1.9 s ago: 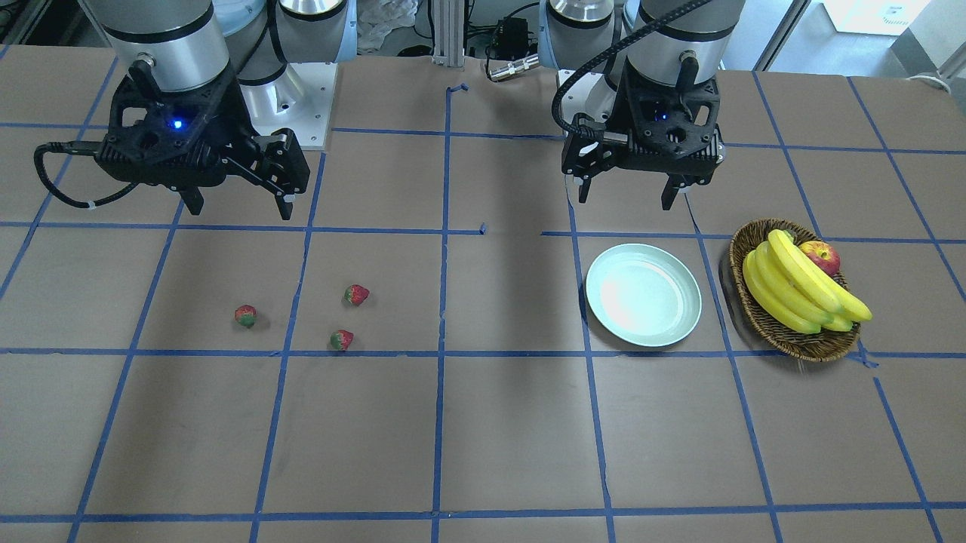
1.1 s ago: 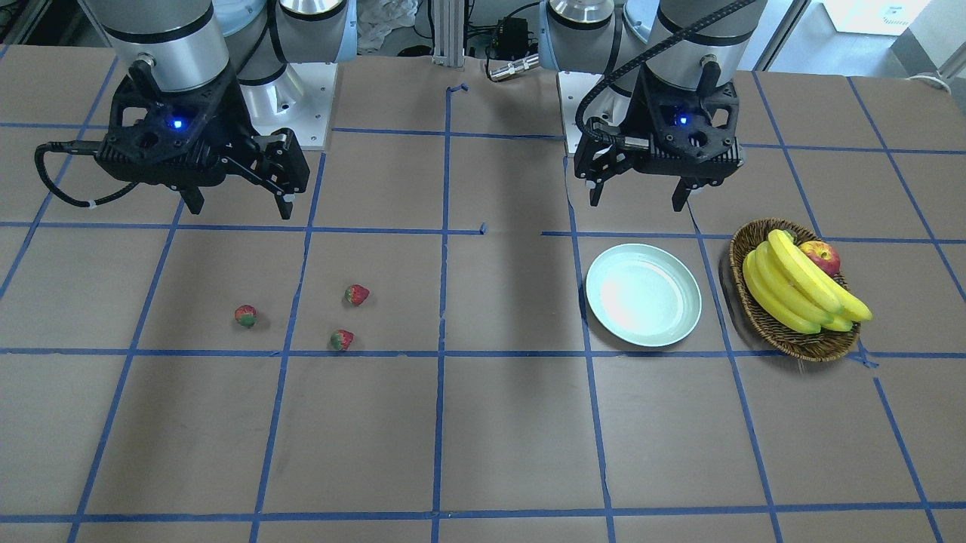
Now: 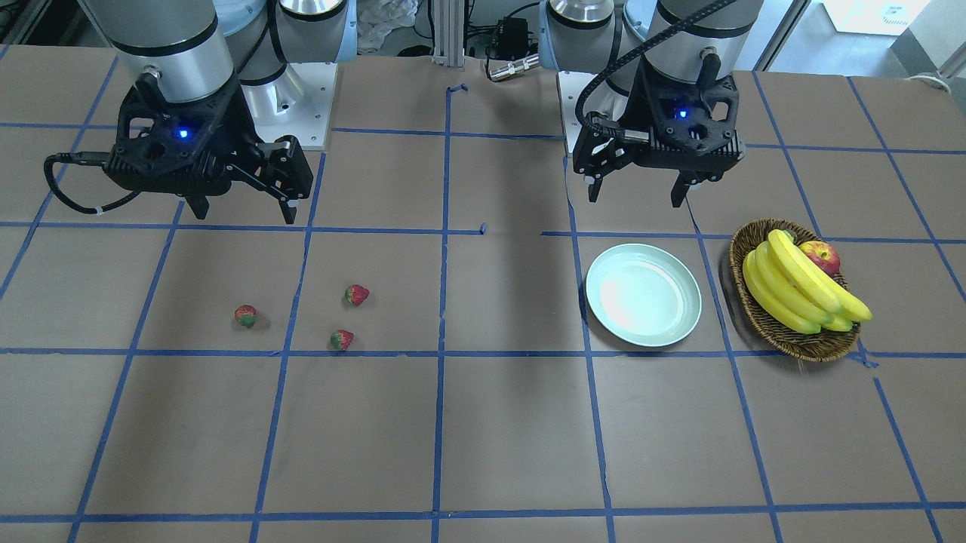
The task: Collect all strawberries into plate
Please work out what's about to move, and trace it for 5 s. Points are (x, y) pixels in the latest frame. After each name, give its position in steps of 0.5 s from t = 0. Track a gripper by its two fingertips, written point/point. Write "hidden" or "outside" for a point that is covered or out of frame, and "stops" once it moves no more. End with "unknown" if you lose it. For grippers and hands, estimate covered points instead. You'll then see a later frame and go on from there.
red strawberry: (244, 315) (244, 315) (244, 315) (244, 315) (244, 315) (244, 315) (291, 311) (355, 306) (420, 301) (451, 294) (479, 288)
robot's right gripper: (289, 218)/(208, 214) (287, 245)/(213, 240) (274, 283)/(211, 277) (261, 301)/(206, 301) (270, 305)/(218, 309) (268, 314)/(224, 319) (257, 319)/(237, 321) (317, 329)/(297, 330) (430, 304)/(411, 304) (477, 284)/(459, 286) (493, 284)/(462, 288)

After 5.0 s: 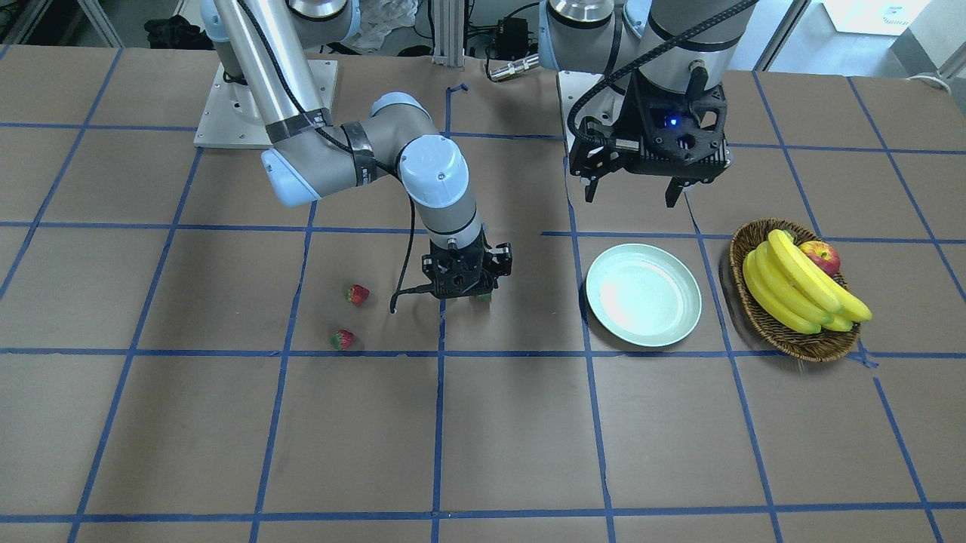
red strawberry: (341, 341) (341, 341) (341, 341) (341, 341) (341, 341) (405, 333) (448, 327) hidden hidden (509, 290) (509, 290)
robot's right gripper: (493, 284)/(461, 288) (458, 297)/(405, 298) (383, 324)/(330, 315) (364, 338)/(315, 326) (350, 340)/(331, 335) (400, 344)/(382, 342) (494, 312)/(476, 313) (532, 294)/(515, 296) (542, 288)/(504, 293) (471, 292)/(415, 291) (384, 299)/(330, 298)

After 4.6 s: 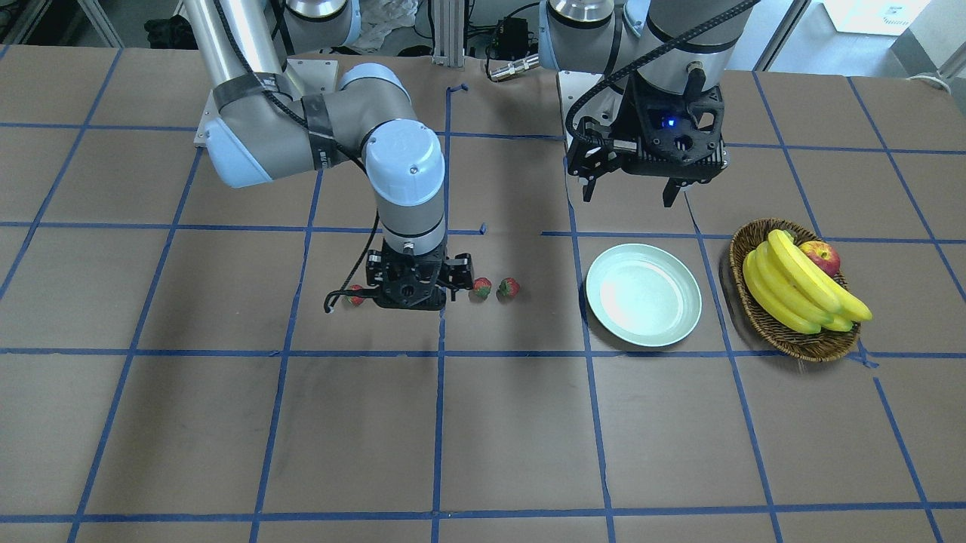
red strawberry: (356, 294) (355, 294) (354, 294) (353, 294) (387, 303) (422, 312) hidden hidden hidden (494, 329) (494, 329)
robot's right gripper: (450, 294)/(395, 292) (378, 300)/(324, 298) (372, 293)/(327, 292) (366, 291)/(343, 291) (364, 303)/(348, 303) (430, 305)/(415, 307) (498, 315)/(483, 317) (510, 314)/(491, 316) (517, 301)/(467, 308) (422, 268)/(360, 271) (285, 231)/(210, 235)

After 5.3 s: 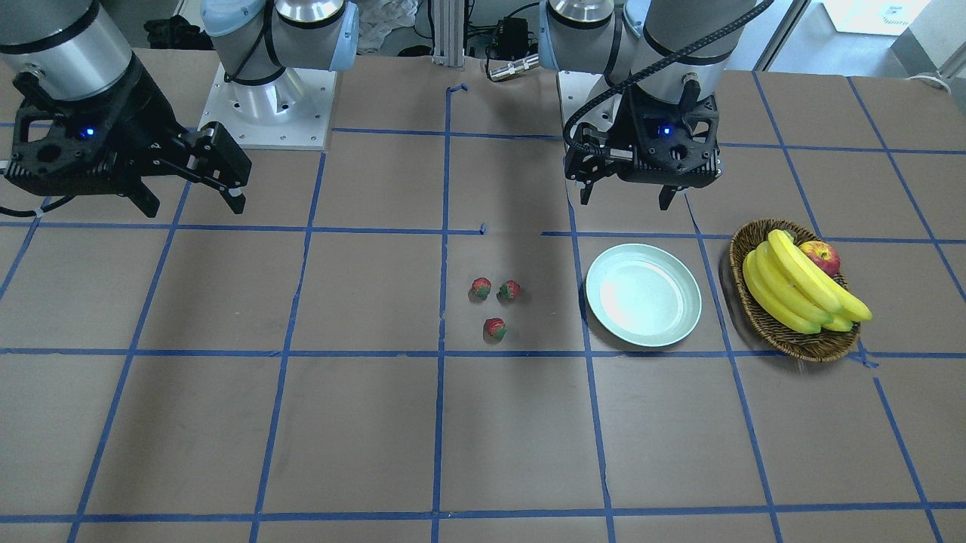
robot's left gripper: (659, 204)/(587, 201) (657, 205)/(586, 201) (656, 208)/(585, 205) (608, 256)/(544, 255) (559, 308)/(502, 312) (539, 336)/(484, 341) (525, 339)/(474, 344) (518, 329)/(479, 333) (508, 330)/(490, 332) (529, 322)/(511, 323) (599, 300)/(581, 300)
robot's right gripper: (238, 209)/(158, 212) (251, 209)/(175, 204) (266, 216)/(187, 208) (268, 217)/(189, 209) (279, 213)/(200, 210) (293, 209)/(216, 211) stops

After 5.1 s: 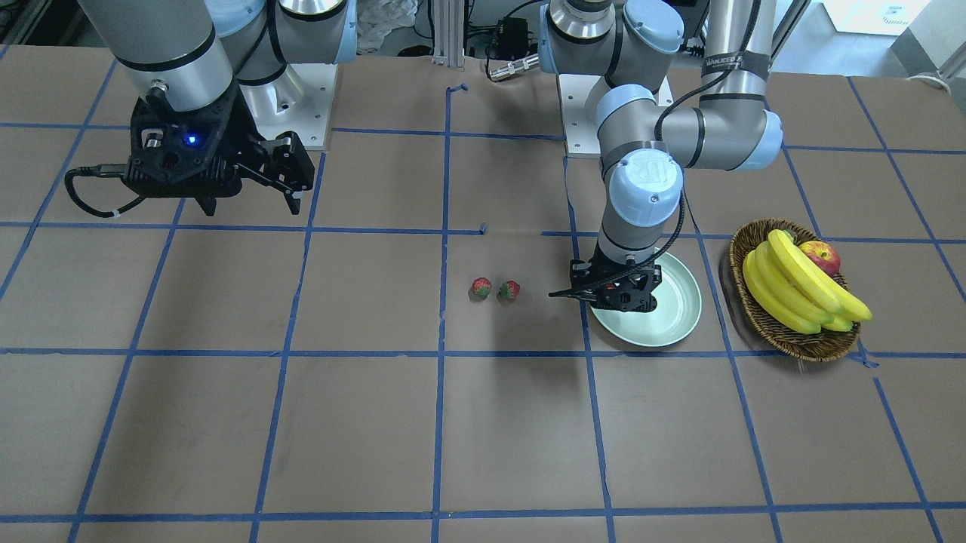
red strawberry: (509, 290) (509, 290) (509, 290) (509, 290) (509, 290) (509, 290) (524, 292) (546, 296) (568, 297) (590, 298) (607, 299)
robot's left gripper: (617, 295)/(599, 295) (650, 286)/(613, 285) (621, 288)/(569, 295) (559, 273)/(520, 301) (532, 274)/(500, 305) (527, 280)/(501, 306) (520, 288)/(508, 300) (555, 291)/(540, 303) (617, 286)/(601, 296) (619, 280)/(584, 299) (552, 277)/(505, 293)

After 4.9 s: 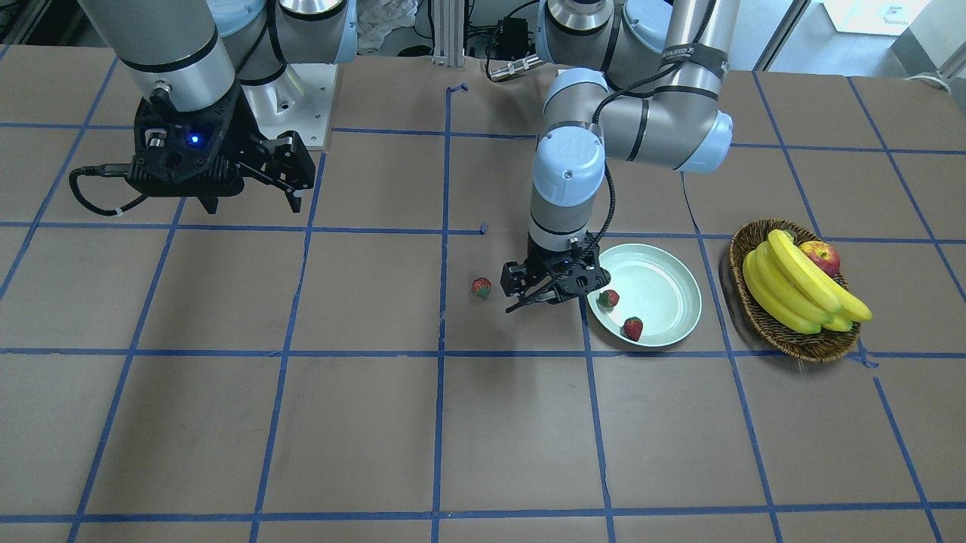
red strawberry: (480, 288) hidden hidden (491, 290) hidden hidden hidden (644, 276) (643, 272) stops
robot's left gripper: (572, 279)/(525, 297) (519, 274)/(475, 285) (503, 279)/(480, 284) (499, 281)/(484, 284) (543, 285)/(527, 287) (619, 281)/(603, 281) (651, 277)/(633, 277) (677, 289)/(621, 288) (651, 257)/(581, 253) (709, 219)/(633, 218) (715, 210)/(639, 210)

